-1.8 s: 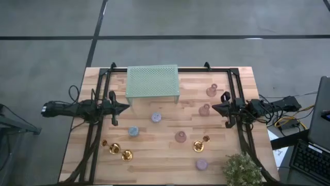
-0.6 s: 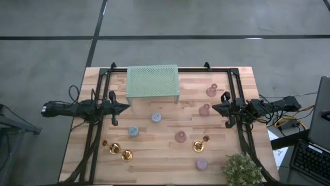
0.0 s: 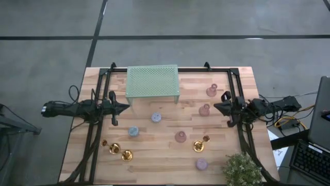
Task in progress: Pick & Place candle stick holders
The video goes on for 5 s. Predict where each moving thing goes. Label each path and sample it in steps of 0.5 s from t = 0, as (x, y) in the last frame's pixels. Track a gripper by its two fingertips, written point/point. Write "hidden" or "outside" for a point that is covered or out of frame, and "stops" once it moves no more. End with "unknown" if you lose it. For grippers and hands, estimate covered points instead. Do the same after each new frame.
gold candlestick holder: (201, 144) (201, 144) (201, 144) (201, 144) (201, 144) (201, 144) (201, 144) (202, 145) (201, 143) (193, 131) (180, 100)
robot's right gripper: (214, 105)/(214, 105) (209, 104)/(209, 104) (208, 97)/(208, 97) (209, 99)/(210, 98) (206, 123)/(205, 118) (208, 144)/(206, 139) (204, 145)/(202, 140) (200, 146)/(199, 143) (200, 142)/(200, 142) (192, 126)/(192, 126) (180, 92)/(180, 91)

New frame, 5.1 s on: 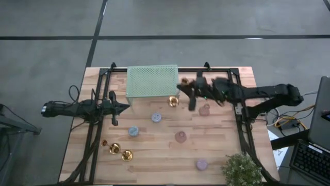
gold candlestick holder: (178, 93) (168, 66) (170, 62) (171, 58) stops
robot's right gripper: (177, 85)/(177, 85) (166, 58)/(166, 58) (169, 49)/(169, 49) (169, 50)/(169, 49) (168, 51)/(170, 49) (169, 60)/(173, 56) (169, 74)/(173, 68) (169, 88)/(170, 84) (172, 97)/(172, 97) (189, 99)/(189, 99) (201, 102)/(201, 102)

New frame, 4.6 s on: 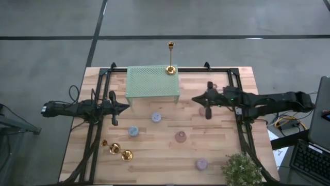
robot's left gripper: (130, 107)/(130, 107) (130, 107)/(130, 107) (130, 107)/(130, 107) (130, 107)/(130, 107) (130, 107)/(130, 107) (130, 106)/(130, 106) (128, 108)/(128, 109) (116, 125)/(116, 126) (111, 131)/(105, 135) (117, 135)/(108, 142) (119, 141)/(110, 147)
robot's right gripper: (192, 99)/(192, 99) (202, 103)/(202, 103) stops

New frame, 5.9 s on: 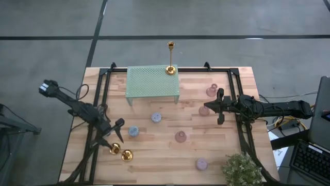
gold candlestick holder: (123, 153) (123, 153) (123, 153) (121, 154) (128, 148) (137, 129) (149, 99) (154, 80) (153, 65) (153, 61) (152, 60)
robot's left gripper: (125, 144)/(116, 151) (124, 150)/(115, 157) (124, 152)/(119, 156) (122, 153)/(119, 155) (129, 144)/(128, 145) (136, 120)/(136, 122) (150, 87)/(150, 89) (155, 60)/(155, 62) (151, 52)/(152, 53) (152, 48)/(153, 48) (151, 46)/(152, 47)

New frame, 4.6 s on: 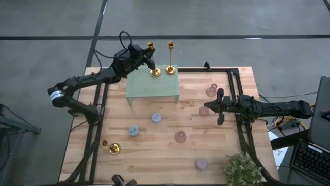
robot's left gripper: (152, 47)/(153, 48) (151, 46)/(152, 47) (151, 47)/(153, 48) (151, 54)/(154, 57) (139, 67)/(142, 74) (118, 97)/(115, 105) (106, 118)/(101, 125) (103, 124)/(97, 131) (110, 119)/(103, 126) (125, 116)/(117, 122) (122, 137)/(114, 143)

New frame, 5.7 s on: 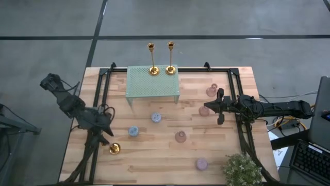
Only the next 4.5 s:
gold candlestick holder: (111, 146) (111, 146) (111, 146) (112, 145) (113, 144) (122, 115) (130, 88) (132, 70) (135, 64) (135, 61)
robot's left gripper: (112, 136)/(108, 143) (108, 137)/(106, 144) (107, 138)/(105, 145) (108, 140)/(107, 145) (114, 136)/(112, 141) (121, 111)/(121, 117) (124, 77)/(127, 82) (131, 57)/(135, 60) (136, 54)/(140, 56) (133, 53)/(137, 55)

